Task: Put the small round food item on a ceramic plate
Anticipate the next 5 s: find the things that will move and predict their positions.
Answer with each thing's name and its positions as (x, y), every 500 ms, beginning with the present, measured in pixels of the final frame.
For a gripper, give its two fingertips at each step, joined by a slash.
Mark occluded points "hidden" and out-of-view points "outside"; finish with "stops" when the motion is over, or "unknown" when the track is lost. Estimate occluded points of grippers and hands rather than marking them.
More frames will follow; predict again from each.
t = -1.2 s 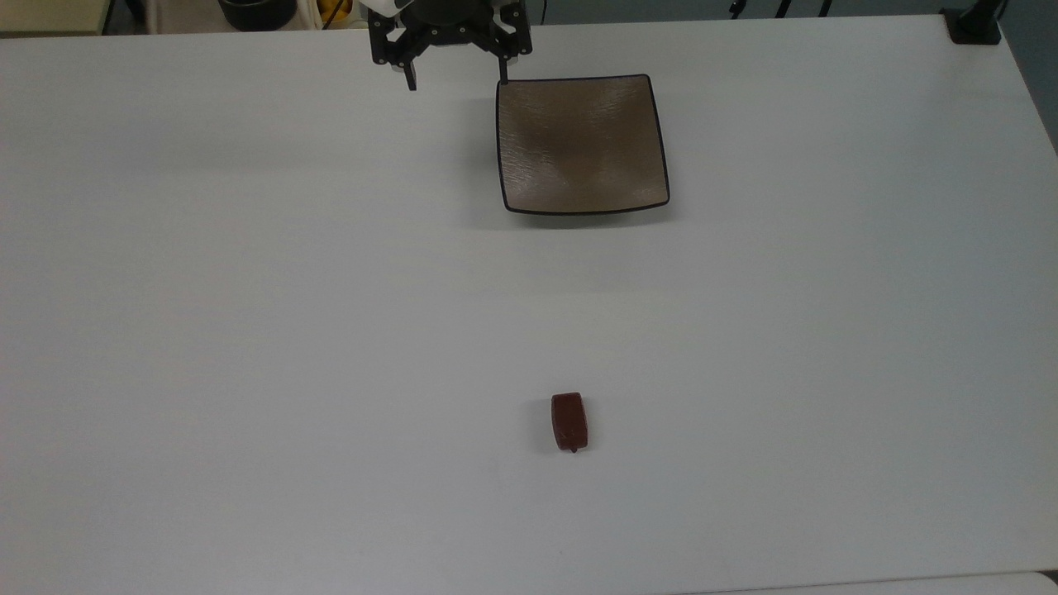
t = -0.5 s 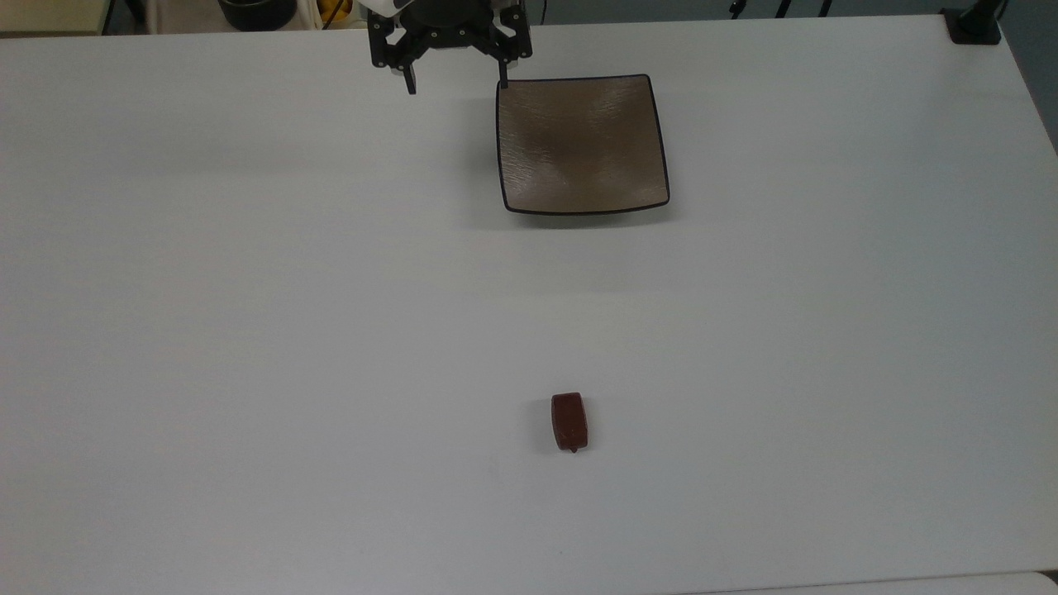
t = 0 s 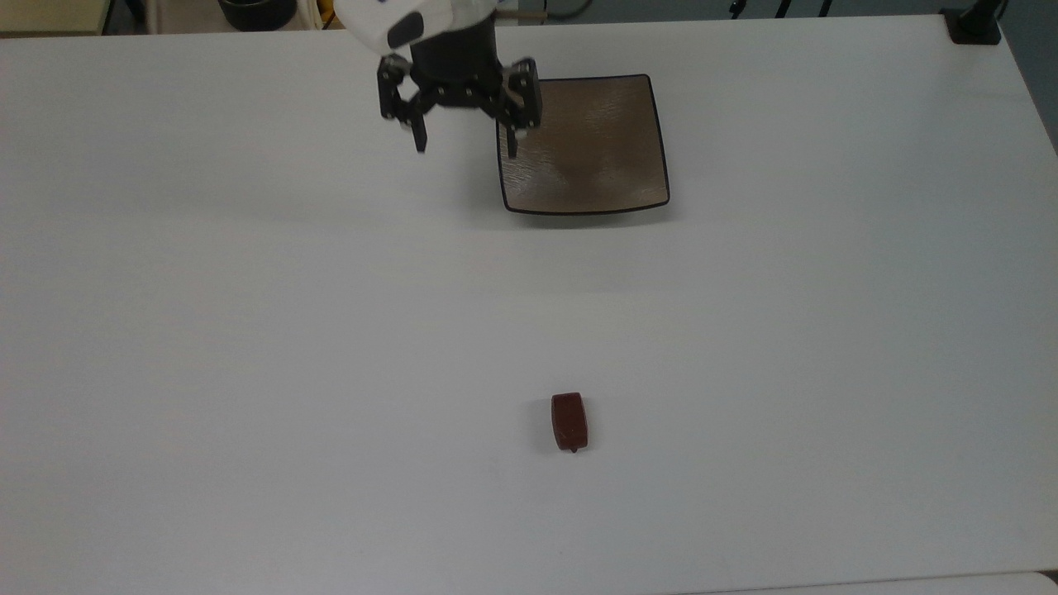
small brown sausage: (569, 421) (569, 421) (569, 421) (569, 421) (570, 422) (571, 414) (559, 352) (541, 239) (537, 138) (554, 117) (565, 121)
gripper: (425, 145)/(508, 149) (460, 237)/(540, 244) (503, 339)/(584, 342) (525, 413)/(602, 413) (538, 434)/(599, 435) (562, 438)/(579, 438) (554, 367)/(568, 368) (530, 239)/(543, 238) (517, 145)/(539, 139) (498, 130)/(570, 109) (505, 76)/(582, 63)

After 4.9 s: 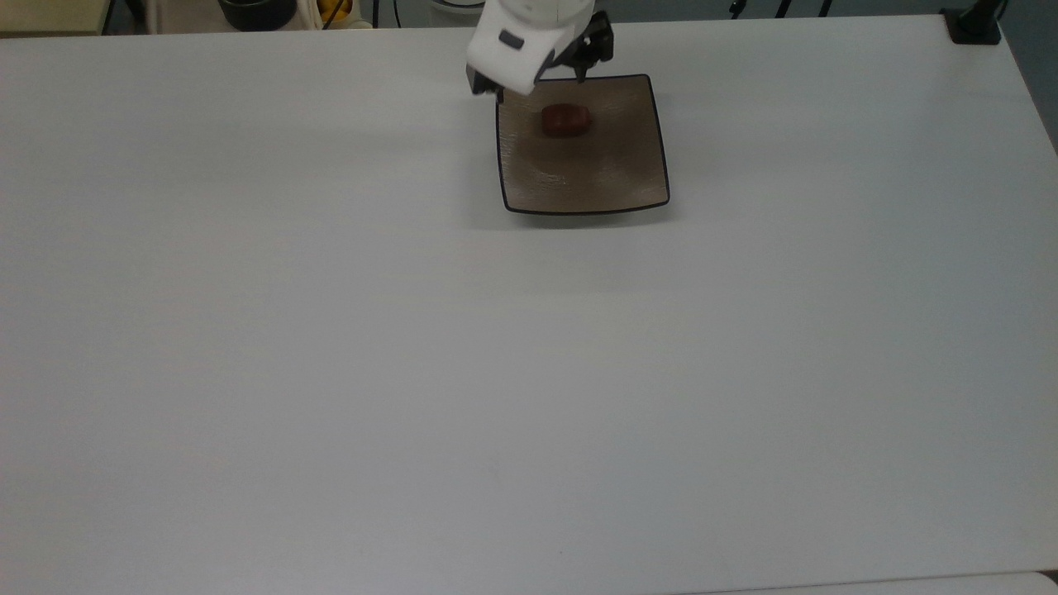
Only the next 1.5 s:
gripper: (501, 95)/(575, 76) (491, 82)/(573, 83) (419, 115)/(500, 121) (414, 121)/(495, 126)

